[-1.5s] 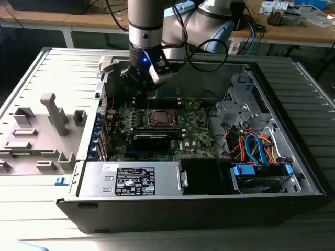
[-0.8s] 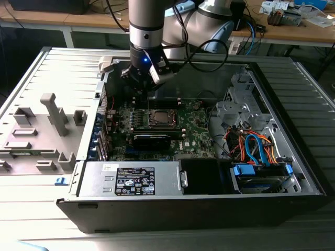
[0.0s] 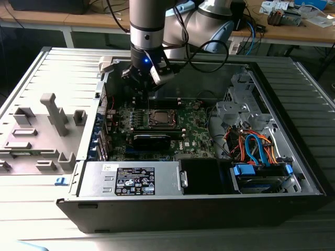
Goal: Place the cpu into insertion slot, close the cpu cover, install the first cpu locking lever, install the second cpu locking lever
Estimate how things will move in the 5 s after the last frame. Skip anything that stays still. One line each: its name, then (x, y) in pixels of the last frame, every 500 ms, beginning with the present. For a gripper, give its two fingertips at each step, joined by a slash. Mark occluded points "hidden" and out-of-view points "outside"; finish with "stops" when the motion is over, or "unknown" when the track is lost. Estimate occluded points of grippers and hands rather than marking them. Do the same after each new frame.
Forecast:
metal cpu locking lever: (148, 104) (148, 103) (148, 103) (149, 103) (149, 103) (149, 103) (149, 103) (152, 104) (155, 104) (158, 105) (158, 105)

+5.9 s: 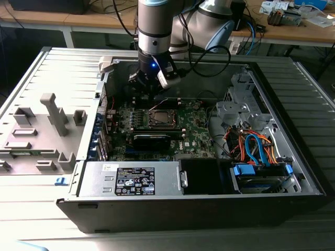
gripper: (151, 103)/(151, 103) (151, 104)/(151, 104) (151, 104)/(151, 104) (151, 105)/(151, 105) (151, 105)/(151, 105) (152, 105)/(152, 105) (152, 104)/(152, 104) (153, 104)/(153, 104) (153, 105)/(153, 105) (156, 106)/(156, 106) (158, 106)/(158, 106)

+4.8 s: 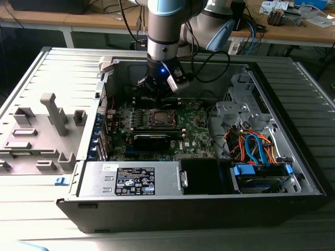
gripper: (158, 106)/(157, 106) (161, 107)/(161, 107) (163, 108)/(163, 108) (165, 109)/(165, 109) (166, 109)/(166, 109) (166, 108)/(166, 108) (166, 107)/(166, 107) (167, 111)/(166, 111) (167, 116)/(167, 116) (167, 116)/(167, 116) (168, 113)/(167, 113)

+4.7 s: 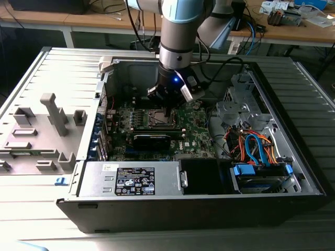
gripper: (167, 115)/(167, 115) (168, 111)/(168, 111) (168, 107)/(168, 107) stops

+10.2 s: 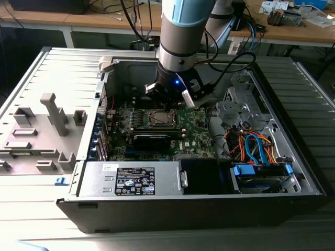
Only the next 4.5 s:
gripper: (167, 109)/(167, 109) (167, 109)/(167, 109) (167, 110)/(167, 110) (167, 111)/(167, 111) (166, 114)/(166, 114) (164, 118)/(164, 118) (161, 120)/(161, 120) (155, 122)/(155, 122) (153, 125)/(153, 125) (151, 127)/(151, 127)

